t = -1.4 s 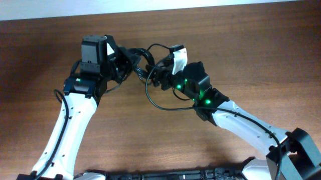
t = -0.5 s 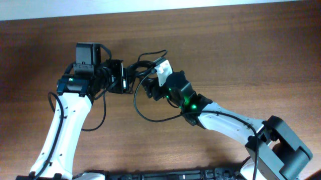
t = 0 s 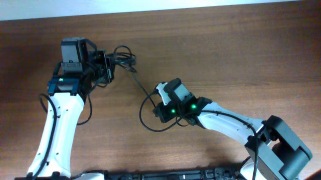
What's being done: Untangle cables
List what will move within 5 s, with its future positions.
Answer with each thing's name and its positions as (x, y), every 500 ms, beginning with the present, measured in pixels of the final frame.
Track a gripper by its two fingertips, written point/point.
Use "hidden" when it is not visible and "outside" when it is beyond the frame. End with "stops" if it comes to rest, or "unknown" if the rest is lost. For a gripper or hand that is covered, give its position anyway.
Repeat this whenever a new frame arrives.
black cable with silver plug: (126, 62) (132, 68) (137, 73) (142, 79) (145, 73) (160, 72) (182, 75) (204, 78) (211, 83) (207, 89) (205, 92)
long thick black cable: (120, 61) (126, 67) (132, 74) (138, 80) (142, 72) (147, 70) (153, 73) (159, 75) (160, 77) (157, 79) (158, 80)
short thin black cable: (123, 61) (129, 68) (135, 76) (141, 83) (142, 79) (147, 79) (156, 81) (164, 83) (168, 85) (170, 86) (173, 86)
robot's left gripper: (114, 59)/(114, 59) (99, 53)/(99, 53) (128, 46)/(128, 46) (147, 64)/(163, 60) (94, 76)/(117, 63) (98, 78)/(119, 65) (116, 79)/(134, 68) (141, 84)/(152, 77) (140, 86)/(152, 80) (112, 102)/(132, 91) (153, 88)/(170, 79)
robot's right gripper: (155, 111)/(156, 111) (155, 110)/(161, 107) (150, 87)/(165, 78) (180, 78)/(190, 79) (158, 76)/(173, 71) (143, 85)/(146, 84) (167, 79)/(167, 79) (218, 73)/(218, 73) (307, 65)/(307, 66) (239, 70)/(262, 79) (198, 89)/(212, 85)

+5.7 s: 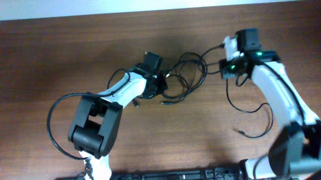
black cable with silver plug: (235, 96) (251, 85) (220, 85) (197, 89) (210, 95) (215, 103) (208, 110) (224, 78) (248, 63) (273, 54) (288, 49)
long thick black cable: (170, 79) (162, 77) (153, 79) (147, 82) stops
short thin black cable: (184, 84) (180, 81) (170, 81) (163, 83) (165, 85) stops
robot's left gripper: (160, 91)/(161, 91) (132, 90)/(132, 90) (115, 92)/(132, 80) (128, 79)/(145, 67) (127, 85)/(145, 69) stops
robot's right gripper: (225, 67)/(225, 66) (273, 51)/(273, 51) (204, 54)/(204, 54) (196, 56)/(196, 56) (250, 28)/(250, 28) (226, 70)/(248, 78) (211, 93)/(223, 99) (224, 79)/(224, 79) outside (290, 34)/(313, 41) (197, 56)/(211, 60)

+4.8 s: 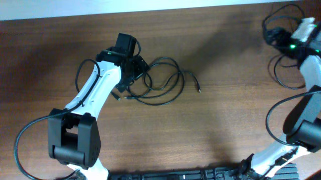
long thick black cable: (148, 83) (143, 84) (143, 84) (154, 75) (165, 66) (170, 62) (170, 62) (176, 67) (176, 67) (175, 64) (175, 47)
short thin black cable: (166, 85) (162, 87) (159, 88) (188, 85) (217, 81) (226, 81) (226, 82) (235, 66) (228, 83) (226, 81) (226, 48)
robot's left gripper: (127, 85)/(145, 70) (80, 93)/(94, 71) (72, 100)/(87, 77) (72, 100)/(87, 77) (77, 98)/(93, 76) stops
robot's right gripper: (260, 34)/(275, 44) (156, 95)/(165, 77) (155, 88)/(155, 88) outside (241, 53)/(241, 53) (229, 63)/(237, 68) (226, 62)/(234, 69) (224, 33)/(224, 33) (224, 56)/(240, 58) (224, 59)/(233, 63) (215, 30)/(216, 30)

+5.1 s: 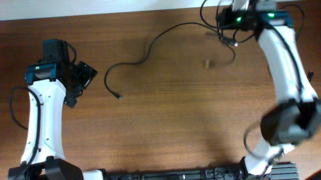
long thick black cable: (175, 45) (174, 65) (174, 65) (174, 65) (174, 65) (174, 65) (200, 58) (237, 49) (237, 45) (231, 45) (219, 44)
short thin black cable: (226, 44) (254, 63) (304, 114) (299, 114) stops
robot's left gripper: (77, 98)/(92, 76) (77, 98)/(92, 76) (77, 98)/(92, 76) (77, 98)/(92, 76) (77, 98)/(92, 76) (49, 109)/(59, 83) (50, 112)/(60, 87) (55, 112)/(64, 87) (63, 113)/(71, 87) stops
robot's right gripper: (215, 16)/(216, 16) (237, 16)/(237, 16) outside (318, 82)/outside (207, 51)/(226, 54) (117, 102)/(127, 85) (137, 79)/(137, 78) (207, 48)/(207, 48) (247, 46)/(264, 54) (251, 53)/(251, 53) (250, 37)/(273, 41)

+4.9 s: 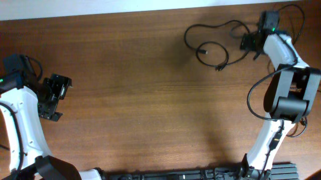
robot's left gripper: (63, 113)/(71, 87) (63, 113)/(71, 87) (63, 113)/(71, 87) (63, 112)/(71, 87) (63, 112)/(71, 87) (63, 112)/(71, 87) (65, 94)/(84, 70) (81, 107)/(105, 101) (87, 107)/(113, 106) stops
robot's right gripper: (245, 44)/(267, 48) (269, 63)/(304, 69) (263, 117)/(302, 117) (230, 96)/(257, 92) (230, 97)/(257, 95) (234, 96)/(261, 96) stops

